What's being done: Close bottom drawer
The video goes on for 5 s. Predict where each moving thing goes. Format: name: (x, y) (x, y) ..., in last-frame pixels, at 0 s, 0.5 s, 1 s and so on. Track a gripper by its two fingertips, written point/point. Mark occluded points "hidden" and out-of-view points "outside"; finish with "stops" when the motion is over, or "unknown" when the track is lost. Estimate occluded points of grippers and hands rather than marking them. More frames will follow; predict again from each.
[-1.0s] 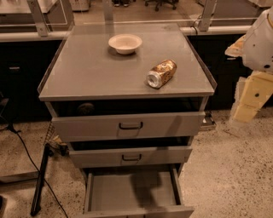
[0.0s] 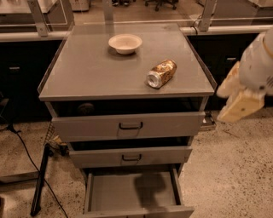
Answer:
robot gripper with yellow fingers: (218, 94)/(219, 119) (204, 142)/(206, 147) (196, 164)/(197, 169) (188, 183)/(189, 187) (172, 216)/(174, 216) (171, 216)/(173, 216) (170, 216)/(171, 216) (170, 216)/(172, 216) (170, 216)/(171, 216) (164, 216)/(166, 216) (162, 216)/(164, 216)

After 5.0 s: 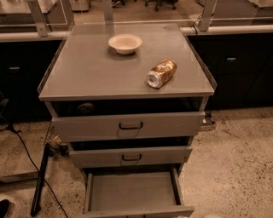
gray drawer with black handle: (134, 194) (134, 194) (134, 194) (134, 194) (134, 194) (134, 194) (134, 190) (133, 185) (133, 179) (132, 175) (132, 171)
robot gripper with yellow fingers: (162, 216)/(164, 216) outside outside outside outside (146, 216)/(146, 216) (145, 212)/(144, 213) (143, 204)/(142, 206) (142, 195)/(139, 199) (141, 190)/(138, 193) (140, 184)/(137, 187)

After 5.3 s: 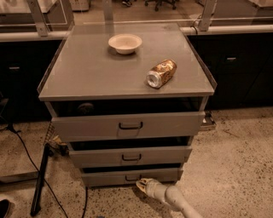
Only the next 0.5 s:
robot gripper with yellow fingers: (139, 180)/(136, 183) (142, 184)/(140, 188)

